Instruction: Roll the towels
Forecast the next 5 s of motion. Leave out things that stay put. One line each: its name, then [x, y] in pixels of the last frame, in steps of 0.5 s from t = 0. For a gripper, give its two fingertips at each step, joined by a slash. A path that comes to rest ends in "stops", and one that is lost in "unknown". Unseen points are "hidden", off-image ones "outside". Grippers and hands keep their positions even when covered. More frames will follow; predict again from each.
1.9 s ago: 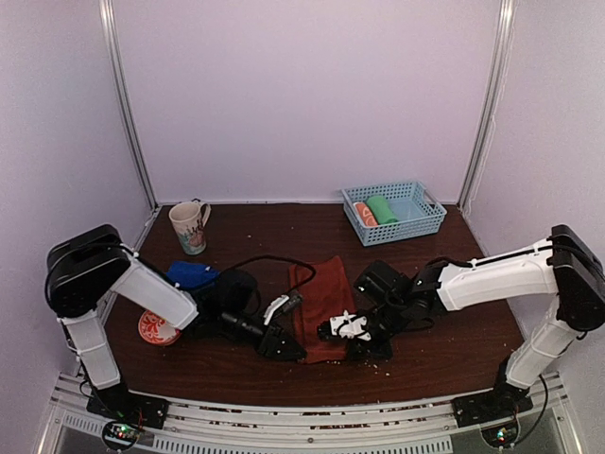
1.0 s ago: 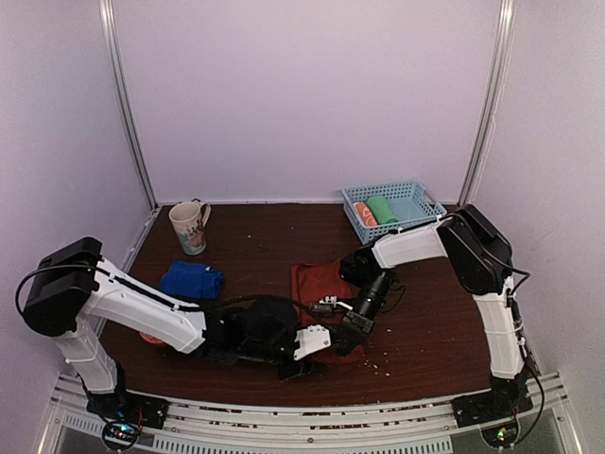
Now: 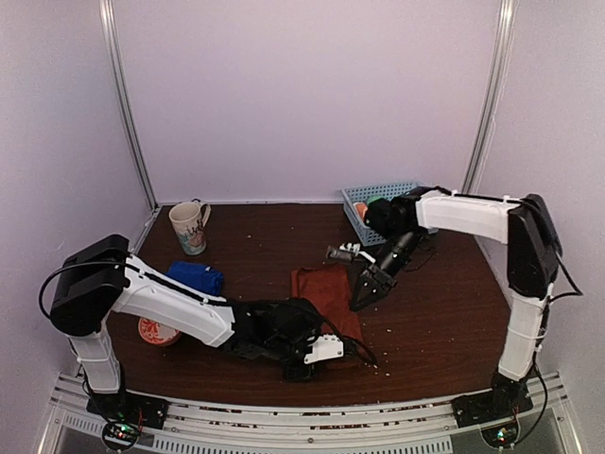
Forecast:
robot's left gripper: [324, 364]/[324, 366] [324, 354]/[324, 355] [325, 352]/[325, 352] [323, 349]/[323, 349] [318, 344]/[318, 344] [309, 338]/[313, 340] [281, 306]/[290, 320] [329, 341]/[330, 360] [328, 356]/[328, 359] [325, 363]/[325, 365] [330, 357]/[331, 357]
robot's right gripper: [353, 309]/[353, 305] [387, 275]/[385, 261] [356, 361]/[352, 342] [339, 354]/[338, 350] [336, 357]/[334, 342] [331, 354]/[331, 352] [341, 359]/[341, 358] [343, 358]/[343, 358] [343, 358]/[343, 358] [363, 286]/[362, 282] [373, 298]/[370, 284]

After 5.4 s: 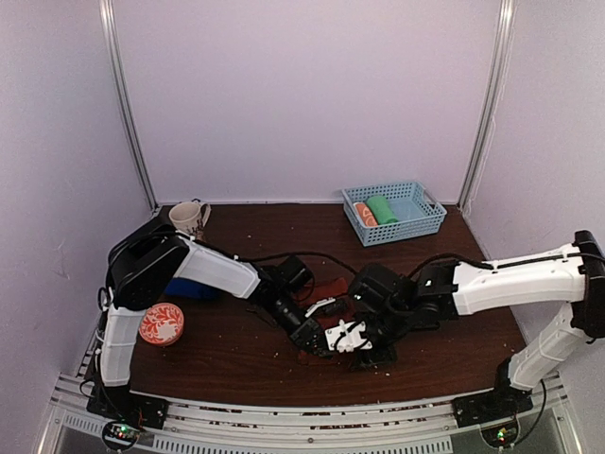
rust-red towel: [330, 323] [328, 323] [328, 323] [325, 334] [324, 336] [324, 333] [327, 333] [332, 333] [331, 335] [329, 336] [327, 344]
robot's left gripper: [329, 357]/[330, 358] [328, 357]/[328, 357] [328, 357]/[329, 358] [305, 336]/[311, 343] [303, 342]/[306, 361] [316, 354]/[316, 368] [323, 362]/[323, 364] [335, 354]/[335, 355] [330, 349]/[330, 349] [329, 350]/[330, 350] [317, 334]/[322, 337]
robot's right gripper: [349, 368]/[345, 348] [340, 365]/[337, 349] [340, 362]/[338, 344] [339, 369]/[338, 367] [328, 360]/[328, 359] [330, 361]/[330, 360] [337, 329]/[335, 322] [373, 209]/[392, 181] [360, 349]/[354, 328] [344, 357]/[341, 336] [342, 363]/[341, 358]

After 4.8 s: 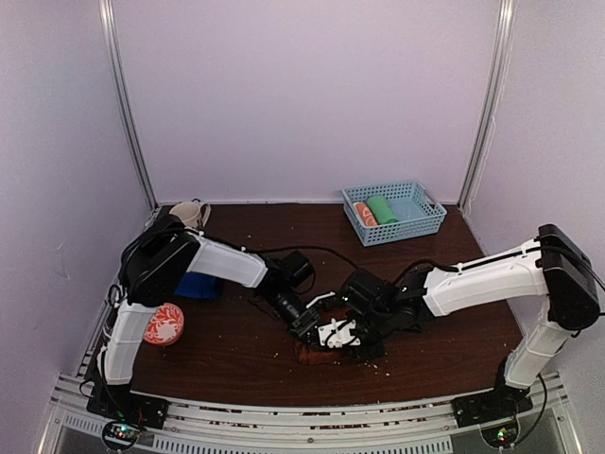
rust-red towel: [328, 337] [325, 352] [324, 348] [324, 344] [328, 341] [334, 338] [333, 339] [329, 341] [326, 343] [316, 364] [316, 365]
robot's left gripper: [328, 350]/[330, 350] [294, 287]/[301, 296] [319, 344]/[321, 362] [326, 360]/[326, 372] [332, 361]/[333, 364] [335, 351]/[336, 353] [333, 348]/[333, 349] [332, 349]/[333, 349] [320, 338]/[325, 342] [273, 289]/[283, 303] [306, 334]/[311, 362]
robot's right gripper: [343, 355]/[342, 348] [341, 372]/[339, 368] [339, 363]/[339, 362] [340, 363]/[340, 362] [346, 351]/[345, 347] [381, 232]/[377, 219] [370, 345]/[364, 325] [346, 354]/[343, 336] [338, 357]/[337, 351] [326, 371]/[325, 368] [325, 366]/[325, 365]

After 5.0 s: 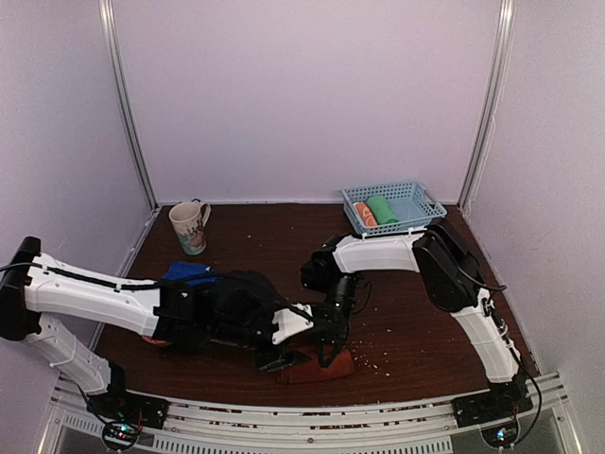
rust-red towel: [316, 365] [314, 361] [314, 359] [306, 342] [308, 343] [306, 345] [303, 347] [305, 360] [310, 370] stops
robot's left gripper: [304, 329]/[310, 357] [310, 360]/[311, 382] [311, 366]/[312, 374] [300, 344]/[302, 348] [301, 346]/[302, 347] [301, 347]/[302, 348] [301, 347]/[302, 348] [283, 300]/[293, 309] [304, 294]/[313, 322] [303, 360]/[304, 384] [301, 362]/[303, 374]
robot's right gripper: [325, 367]/[325, 365] [325, 366]/[326, 365] [327, 361]/[328, 358] [355, 243]/[357, 235] [349, 322]/[345, 307] [329, 351]/[324, 332] [317, 351]/[314, 339] [316, 364]/[314, 358] [322, 367]/[321, 363] stops

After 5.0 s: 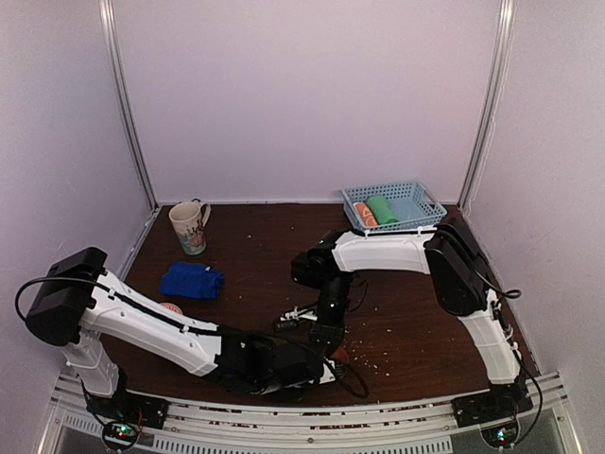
rust-red towel: [310, 370] [310, 344] [309, 329] [308, 332] [308, 335] [308, 335] [308, 334] [309, 324] [326, 288] [368, 237] [402, 196]
robot's left gripper: [301, 362]/[303, 376] [300, 342]/[303, 349] [297, 334]/[301, 339] [299, 337]/[302, 339] [300, 339]/[302, 341] [299, 338]/[302, 341] [278, 316]/[287, 323] [261, 256]/[274, 263] [257, 218]/[271, 227] [256, 219]/[270, 228] [259, 223]/[273, 232]
robot's right gripper: [321, 365]/[321, 362] [350, 304]/[350, 296] [372, 299]/[369, 284] [335, 337]/[330, 314] [316, 345]/[309, 321] [311, 344]/[304, 325] [307, 338]/[304, 327] [316, 340]/[313, 329] [320, 271]/[323, 261] [375, 179]/[383, 175] [400, 196]/[408, 194]

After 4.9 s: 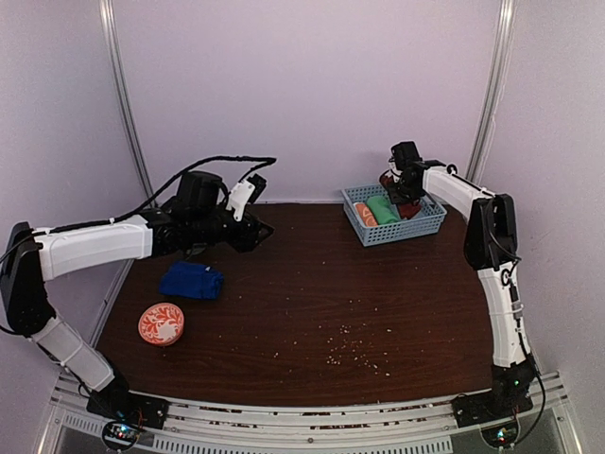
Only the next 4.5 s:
robot's left gripper: [258, 221]/[272, 231] [260, 223]/[273, 233] [261, 226]/[275, 236] [262, 226]/[275, 236] [263, 228]/[276, 238] [263, 229]/[276, 239] [263, 230]/[276, 240] [264, 230]/[277, 240] [262, 230]/[275, 240] [235, 238]/[252, 245]
robot's right gripper: [398, 196]/[406, 194] [400, 208]/[407, 206] [400, 212]/[407, 211] [400, 212]/[408, 211] [398, 213]/[409, 212] [393, 214]/[408, 212] [394, 215]/[410, 212] [397, 209]/[414, 206] [399, 199]/[417, 196] [412, 197]/[431, 191]

